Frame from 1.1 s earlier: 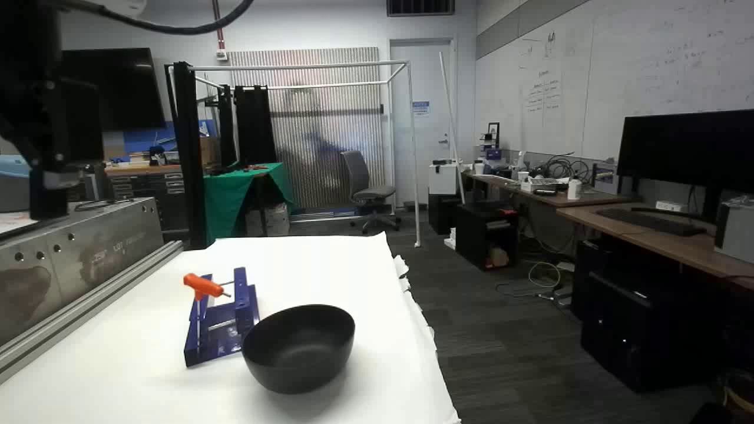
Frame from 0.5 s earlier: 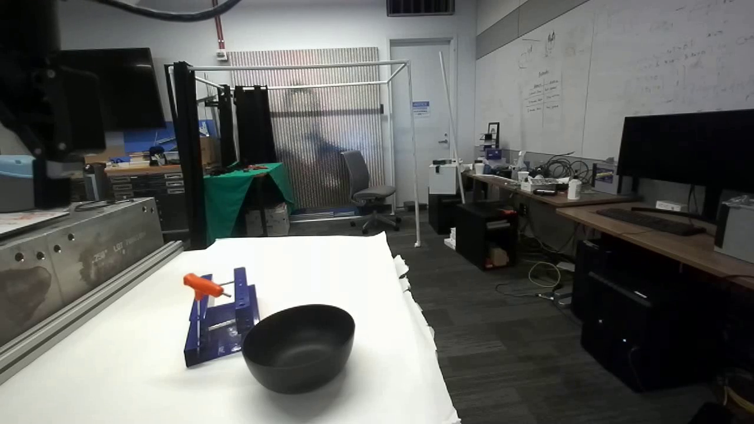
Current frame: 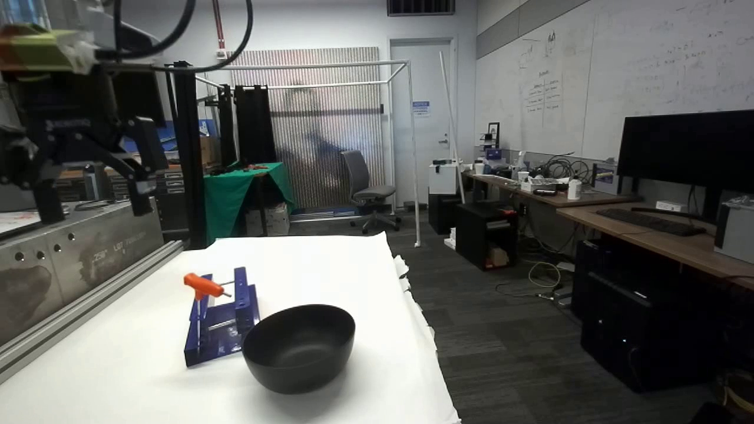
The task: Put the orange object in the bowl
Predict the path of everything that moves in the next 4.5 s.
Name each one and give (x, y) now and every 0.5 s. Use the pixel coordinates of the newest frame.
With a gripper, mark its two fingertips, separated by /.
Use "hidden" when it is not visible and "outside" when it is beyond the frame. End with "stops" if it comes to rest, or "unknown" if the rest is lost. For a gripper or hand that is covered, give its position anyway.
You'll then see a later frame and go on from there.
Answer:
orange T-handle hex key: (203, 294) (203, 294) (203, 294) (203, 294) (202, 292) (200, 273) (222, 283) (246, 295) (263, 322) (269, 344)
gripper: (140, 213)/(57, 220) (202, 235)/(138, 247) (223, 255)/(164, 264) (227, 279)/(168, 286) (219, 302)/(181, 307) (208, 277)/(195, 279) (203, 206)/(188, 209) (250, 253)/(237, 259) (267, 313)/(254, 320) (259, 304)/(218, 320)

